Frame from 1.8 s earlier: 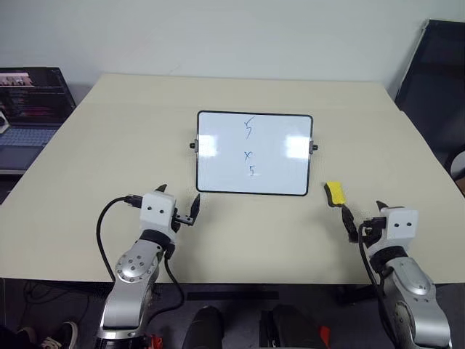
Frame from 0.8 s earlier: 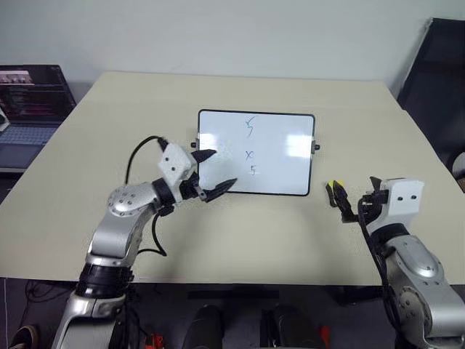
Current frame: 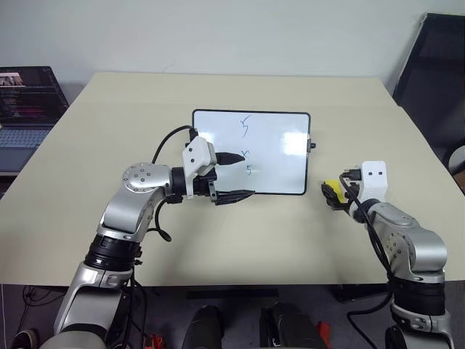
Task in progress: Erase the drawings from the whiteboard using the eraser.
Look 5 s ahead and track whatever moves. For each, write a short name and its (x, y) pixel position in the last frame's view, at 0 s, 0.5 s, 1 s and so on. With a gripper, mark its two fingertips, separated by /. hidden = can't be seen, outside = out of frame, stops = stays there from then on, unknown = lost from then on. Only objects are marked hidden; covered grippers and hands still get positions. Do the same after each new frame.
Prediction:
yellow and black eraser: (334, 193) (336, 191) (336, 183) (307, 144) (264, 120) (250, 119) (250, 122) (244, 127) (246, 126) (251, 133) (251, 138)
left gripper: (245, 159)/(255, 192) (243, 163)/(253, 196) (234, 165)/(246, 195) (216, 150)/(235, 174) (204, 138)/(227, 159) (204, 138)/(226, 159) (206, 139)/(228, 161) (208, 142)/(230, 164) (209, 144)/(230, 166) (211, 146)/(232, 169) (213, 147)/(234, 171)
right gripper: (321, 184)/(356, 179) (324, 184)/(347, 180) (323, 176)/(343, 174) (293, 141)/(313, 137) (250, 120)/(269, 114) (238, 120)/(255, 113) (238, 123)/(255, 115) (233, 128)/(249, 119) (235, 129)/(251, 119) (240, 136)/(256, 126) (240, 140)/(256, 130)

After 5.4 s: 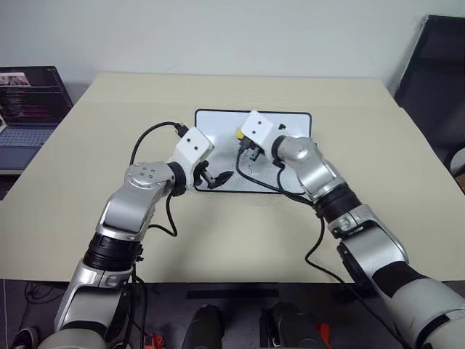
yellow and black eraser: (248, 137) (272, 158) (289, 185) (277, 176) (260, 149) (250, 149) (250, 156) (251, 158) (251, 153) (255, 151) (261, 151)
left gripper: (214, 148)/(234, 172) (205, 158)/(226, 180) (193, 172)/(216, 191) (190, 174)/(211, 194) (191, 174)/(211, 197) (198, 177)/(216, 201) (202, 179)/(220, 202) (205, 178)/(223, 202) stops
right gripper: (238, 140)/(254, 129) (258, 160)/(276, 151) (272, 184)/(292, 178) (261, 176)/(279, 169) (247, 151)/(264, 142) (238, 153)/(254, 143) (239, 159)/(255, 149) (240, 162)/(256, 151) (239, 157)/(255, 147) (244, 154)/(259, 144) (250, 155)/(265, 145)

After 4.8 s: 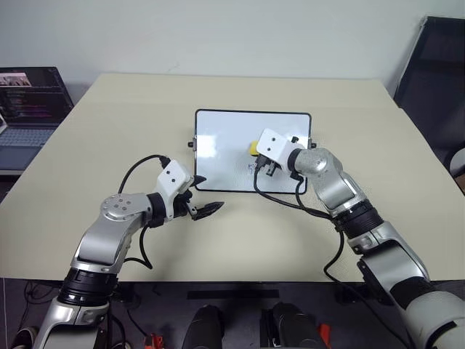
yellow and black eraser: (262, 151) (259, 152) (256, 155) (257, 156) (261, 149) (286, 198) (271, 183) (256, 167) (254, 177) (254, 179) (255, 166)
left gripper: (207, 179)/(225, 202) (207, 179)/(225, 202) (207, 180)/(225, 203) (208, 181)/(225, 205) (206, 177)/(224, 201) (196, 183)/(211, 207) (196, 187)/(211, 212) (196, 190)/(211, 216) (198, 195)/(212, 220) (201, 196)/(215, 222) (203, 195)/(216, 221)
right gripper: (251, 154)/(267, 144) (248, 156)/(264, 145) (244, 158)/(260, 148) (246, 160)/(262, 150) (246, 151)/(264, 143) (270, 198)/(288, 191) (256, 184)/(274, 176) (243, 169)/(260, 161) (243, 181)/(259, 171) (242, 182)/(258, 172) (243, 170)/(259, 160)

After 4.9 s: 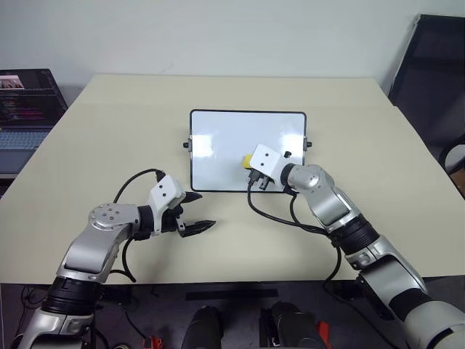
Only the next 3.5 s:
yellow and black eraser: (256, 164) (252, 174) (294, 174) (336, 190) (347, 192) (348, 195) stops
left gripper: (203, 196)/(216, 222) (203, 195)/(217, 220) (230, 182)/(241, 212) (283, 190)/(285, 225) (291, 181)/(294, 215) (284, 174)/(289, 207) (220, 175)/(242, 194) (172, 183)/(203, 192)
right gripper: (244, 168)/(260, 158) (240, 177)/(256, 167) (279, 172)/(298, 169) (324, 185)/(344, 182) (336, 185)/(355, 182) (332, 182)/(365, 179) (333, 191)/(369, 190) (341, 205)/(379, 204)

